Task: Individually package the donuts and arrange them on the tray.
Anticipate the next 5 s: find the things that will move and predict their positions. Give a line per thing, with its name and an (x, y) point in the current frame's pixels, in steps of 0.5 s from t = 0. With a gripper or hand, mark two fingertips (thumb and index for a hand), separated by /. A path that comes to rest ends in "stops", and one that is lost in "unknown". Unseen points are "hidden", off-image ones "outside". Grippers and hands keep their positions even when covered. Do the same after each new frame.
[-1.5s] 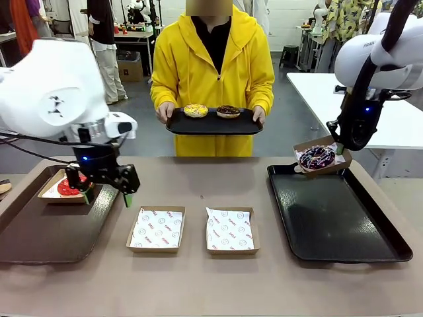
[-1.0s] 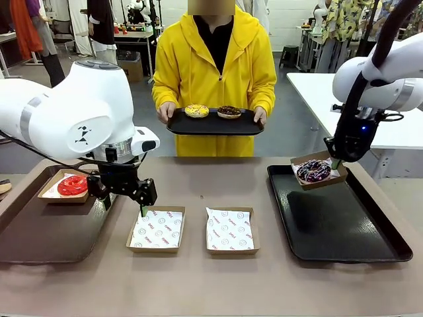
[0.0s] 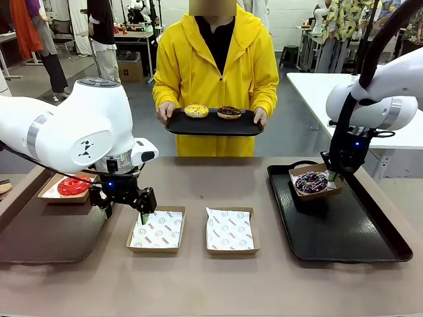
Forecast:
paper-lined cardboard box: (157, 230) (157, 230) (157, 230) (157, 230) (157, 230) (154, 230) (153, 230) (155, 222) (160, 200) (162, 171) (163, 161)
hand on the left: (169, 116)/(166, 124) (169, 117)/(166, 124) (169, 118)/(165, 125) (169, 119)/(165, 125) (169, 119)/(165, 126) (169, 120)/(165, 126) (169, 119)/(165, 125) (168, 118)/(165, 124) (168, 117)/(165, 123) (169, 113)/(163, 121) (195, 109)/(189, 115)
robot's left gripper: (144, 222)/(111, 217) (145, 224)/(112, 220) (142, 227)/(109, 224) (140, 229)/(121, 228) (140, 232)/(125, 231) (133, 232)/(133, 232) (133, 231)/(133, 231) (133, 231)/(133, 231) (136, 198)/(136, 198) (140, 167)/(140, 167) (140, 159)/(140, 159)
robot's right gripper: (332, 180)/(332, 180) (331, 175)/(331, 175) (329, 174)/(329, 174) (338, 175)/(321, 173) (341, 174)/(319, 172) (343, 174)/(319, 171) (346, 170)/(318, 166) (345, 170)/(318, 167) (352, 146)/(328, 133) (383, 132)/(372, 107) (410, 144)/(406, 115)

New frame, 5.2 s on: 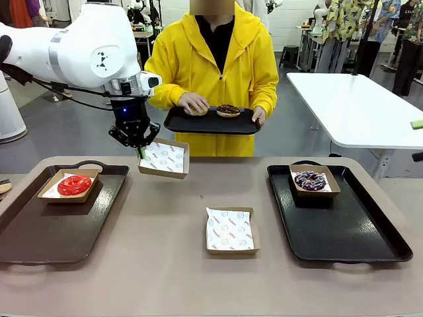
paper-lined cardboard box: (164, 158) (164, 156) (165, 153) (165, 152) (165, 153) (165, 153) (165, 153) (163, 152) (137, 153) (115, 161) (103, 172)
yellow sprinkled donut: (196, 110) (188, 117) (181, 125) (173, 139) (168, 153) (170, 153) (170, 153) (168, 152) (144, 155) (122, 164) (111, 174)
chocolate sprinkled donut: (228, 110) (228, 111) (228, 111) (229, 112) (232, 112) (228, 114) (219, 116) (216, 116) (218, 117) (221, 117) (226, 116)
small black serving tray: (213, 121) (212, 121) (212, 121) (213, 121) (217, 121) (214, 122) (205, 125) (202, 126) (203, 126) (206, 126) (211, 126)
hand on the left: (208, 108)/(202, 113) (202, 116)/(197, 121) (196, 125)/(192, 129) (190, 140)/(183, 146) (182, 135)/(174, 144) (172, 110)/(168, 118) (161, 117)/(157, 123) (158, 119)/(154, 125) (158, 121)/(154, 125) (161, 120)/(157, 125) (166, 120)/(162, 125)
hand on the right: (253, 121)/(259, 125) (253, 121)/(259, 126) (253, 121)/(259, 126) (254, 122)/(260, 126) (258, 122)/(264, 126) (254, 124)/(260, 128) (246, 125)/(252, 129) (243, 125)/(250, 129) (245, 126)/(251, 130) (248, 126)/(255, 130) (251, 124)/(259, 130)
robot's left gripper: (142, 156)/(141, 156) (144, 150)/(144, 150) (144, 149)/(143, 149) (144, 149)/(143, 149) (143, 149)/(143, 149) (143, 149)/(143, 149) (143, 149)/(143, 149) (144, 149)/(143, 149) (115, 145)/(114, 145) (82, 161)/(82, 161) (75, 169)/(75, 169)
robot's right gripper: (412, 157)/(410, 127) (407, 181)/(407, 151) (405, 179)/(405, 150) (406, 180)/(406, 151) (406, 180)/(406, 151) (406, 180)/(406, 151) (406, 180)/(406, 151) (403, 177)/(401, 149) (356, 151)/(342, 128) (319, 155)/(294, 139) (310, 180)/(282, 168)

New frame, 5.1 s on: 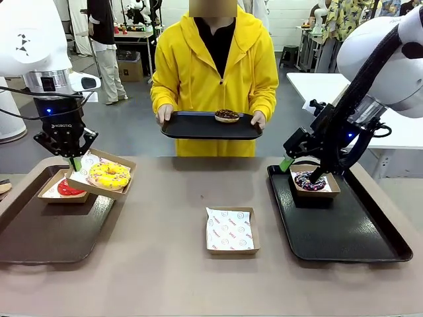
paper-lined cardboard box: (101, 174) (101, 174) (101, 174) (83, 182) (63, 194) (58, 200) (59, 200) (57, 207) (54, 219) (55, 225) (57, 229)
yellow sprinkled donut: (109, 176) (109, 176) (109, 176) (91, 185) (71, 197) (68, 203) (68, 203) (66, 210) (63, 221) (63, 227) (64, 231)
robot's left gripper: (76, 169)/(76, 169) (76, 169)/(76, 169) (76, 169)/(76, 169) (55, 179)/(55, 179) (35, 192)/(34, 192) (33, 197)/(33, 197) (33, 197)/(33, 197) (31, 206)/(30, 206) (27, 218)/(27, 218) (30, 221)/(30, 221) (45, 221)/(18, 223)
robot's right gripper: (311, 182)/(283, 170) (310, 181)/(282, 169) (310, 181)/(282, 169) (292, 195)/(260, 191) (281, 204)/(247, 204) (278, 210)/(244, 210) (279, 209)/(245, 209) (277, 223)/(243, 223) (271, 232)/(238, 231) (272, 236)/(239, 235) (258, 236)/(247, 236)

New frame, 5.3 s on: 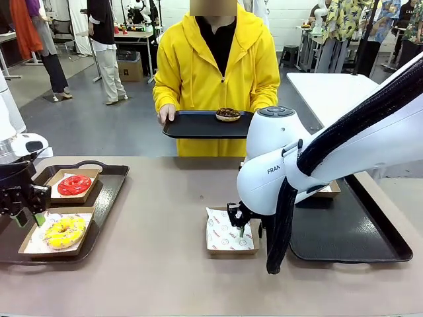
paper-lined cardboard box: (232, 231) (230, 231) (228, 225) (226, 194) (223, 157) (220, 147) stops
chocolate sprinkled donut: (227, 115) (227, 115) (227, 115) (227, 115) (226, 114) (225, 114) (225, 113) (221, 107) (212, 108) (218, 136) (219, 140)
hand on the left: (171, 120)/(164, 125) (171, 121)/(164, 125) (170, 121)/(164, 125) (169, 119)/(163, 125) (180, 112)/(170, 120) (226, 106)/(225, 110) (222, 113)/(233, 111) (219, 110)/(231, 106) (209, 112)/(223, 112) (223, 128)/(219, 140) (195, 126)/(190, 135)
robot's left gripper: (40, 224)/(26, 225) (47, 222)/(17, 223) (49, 215)/(13, 219) (21, 173)/outside outside outside stops
robot's right gripper: (261, 235)/(241, 234) (252, 236)/(250, 236) (251, 236)/(251, 236) (252, 206)/(252, 206) (248, 156)/(248, 156) (245, 146)/(244, 146) stops

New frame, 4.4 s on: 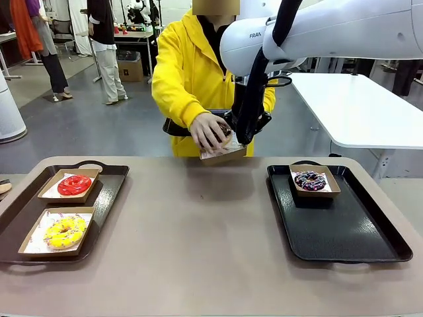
paper-lined cardboard box: (223, 146) (223, 146) (223, 147) (236, 154) (269, 169) (301, 185) (318, 198) (316, 202) (317, 205) (319, 213) (322, 221)
chocolate sprinkled donut: (217, 135) (219, 139) (220, 143) (233, 152) (265, 170) (296, 188) (314, 201) (311, 205) (312, 208) (315, 216) (318, 223)
small black serving tray: (212, 123) (207, 125) (203, 127) (201, 128) (205, 129) (209, 129) (226, 126) (265, 117) (297, 111) (314, 109) (330, 107)
hand on the left: (229, 128)/(225, 141) (201, 126)/(196, 136) (173, 124)/(167, 130) (157, 124)/(151, 128) (159, 125)/(154, 131) (161, 127)/(157, 134) (179, 125)/(176, 133) (226, 120)/(224, 128) (276, 117)/(274, 124) (313, 115)/(314, 122) (350, 112)/(354, 119)
hand on the right: (252, 122)/(259, 127) (248, 123)/(255, 127) (244, 123)/(250, 128) (242, 123)/(249, 128) (245, 122)/(252, 127) (248, 121)/(254, 125) (261, 116)/(267, 120) (286, 104)/(292, 108) (300, 96)/(309, 98) (306, 95)/(314, 94) (312, 93)/(319, 90)
robot's right gripper: (245, 144)/(244, 144) (245, 144)/(244, 144) (245, 144)/(244, 144) (249, 141)/(248, 141) (312, 142)/(312, 142) (352, 180)/(352, 180) (341, 200)/(340, 200) (339, 201)/(339, 201) (339, 201)/(339, 201) (346, 214)/(345, 214) (355, 221)/(337, 220)

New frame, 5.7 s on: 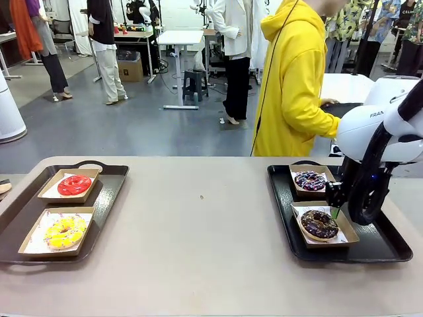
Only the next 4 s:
small black serving tray: (356, 117) (365, 120) stops
hand on the left: (356, 126)/(364, 133) (356, 133)/(367, 140) (364, 131)/(376, 138) (370, 131)/(381, 138) (373, 131)/(383, 137) stops
hand on the right: (329, 104)/(339, 102) (336, 106)/(345, 104) stops
robot's right gripper: (362, 216)/(331, 214) (364, 217)/(333, 216) (367, 217)/(333, 216) (358, 211)/(328, 206) (382, 173)/(379, 151) (410, 181)/(418, 152) (418, 188)/outside stops

